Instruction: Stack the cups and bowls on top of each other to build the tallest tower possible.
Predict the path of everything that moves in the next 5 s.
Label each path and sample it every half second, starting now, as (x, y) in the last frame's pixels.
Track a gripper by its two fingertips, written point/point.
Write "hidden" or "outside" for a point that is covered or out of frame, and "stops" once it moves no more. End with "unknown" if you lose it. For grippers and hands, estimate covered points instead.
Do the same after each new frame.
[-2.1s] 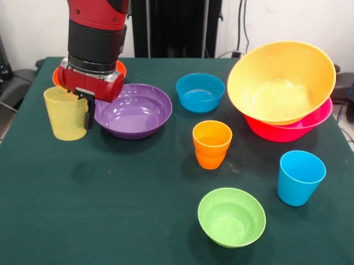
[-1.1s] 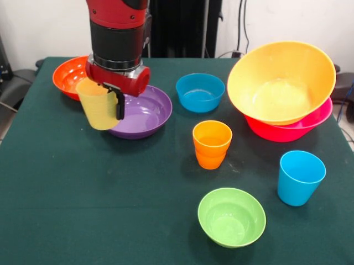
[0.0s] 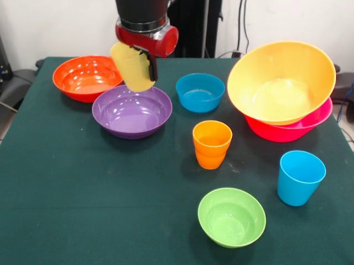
translucent yellow cup: (133, 66) (150, 61) (176, 58) (191, 55) (203, 53) (216, 51) (244, 46) (256, 44) (255, 45) (259, 53) (264, 63)
gripper: (152, 81)/(152, 81) (166, 75)/(166, 75) (196, 71)/(196, 71) (212, 68)/(212, 68) (215, 67)/(215, 67) (236, 63)/(236, 63) (264, 57)/(264, 57) (275, 55)/(275, 55) (274, 56)/(274, 56) (276, 62)/(276, 62) (281, 75)/(281, 75)

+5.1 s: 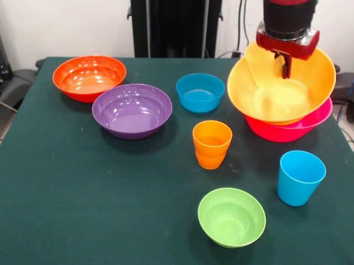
translucent yellow cup: (265, 65) (268, 74) (271, 79) (273, 82) (272, 85) (271, 88) (272, 89) (271, 90) (268, 91) (265, 93) (264, 95)
gripper: (283, 78)/(283, 78) (284, 87)/(284, 87) (289, 94)/(289, 94) (289, 98)/(289, 98) (290, 100)/(290, 100) (287, 105)/(287, 105) (288, 105)/(288, 105) (287, 107)/(287, 107) (286, 108)/(286, 108) (280, 110)/(280, 110) (277, 114)/(277, 114)

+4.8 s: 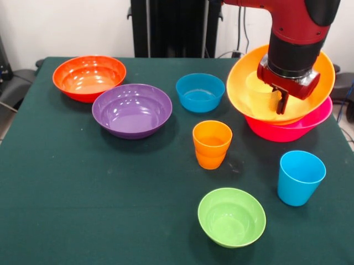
gripper: (277, 113)/(277, 113) (277, 114)/(277, 114) (277, 114)/(277, 114) (277, 114)/(277, 114) (277, 114)/(277, 114) (281, 119)/(265, 110) (275, 119)/(258, 109) (275, 119)/(258, 109) (275, 119)/(258, 109) (279, 107)/(261, 97) (288, 83)/(268, 74)

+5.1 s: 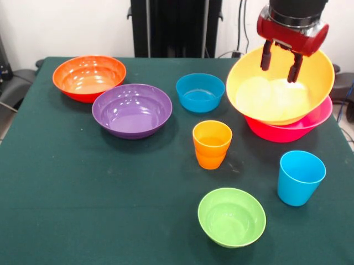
gripper: (288, 82)/(269, 72) (298, 77)/(277, 68) (310, 63)/(288, 54) (321, 45)/(298, 37) (320, 45)/(297, 37) (311, 50)/(289, 41) (299, 61)/(278, 51) (294, 69)/(274, 59) (294, 71)/(274, 61) (299, 72)/(278, 62) (302, 71)/(280, 62)

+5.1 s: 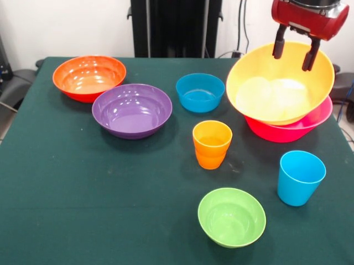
gripper: (303, 70)/(281, 61) (306, 65)/(283, 55) (284, 72)/(262, 62) (261, 102)/(241, 90) (252, 120)/(233, 109) (249, 127)/(230, 115) (245, 132)/(226, 120) (233, 146)/(215, 133) (229, 152)/(211, 140) (229, 152)/(211, 140) (225, 161)/(208, 149)

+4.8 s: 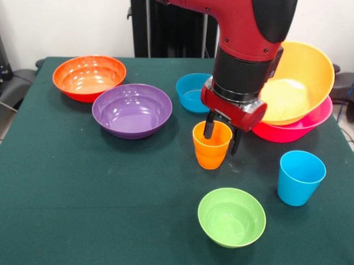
gripper: (228, 153)/(211, 140) (221, 169)/(204, 156) (214, 175)/(198, 162) (215, 174)/(199, 161) (227, 166)/(208, 154) (228, 162)/(209, 150) (230, 163)/(211, 151) (247, 151)/(227, 139) (247, 145)/(227, 134) (238, 143)/(219, 131) (231, 144)/(213, 132)

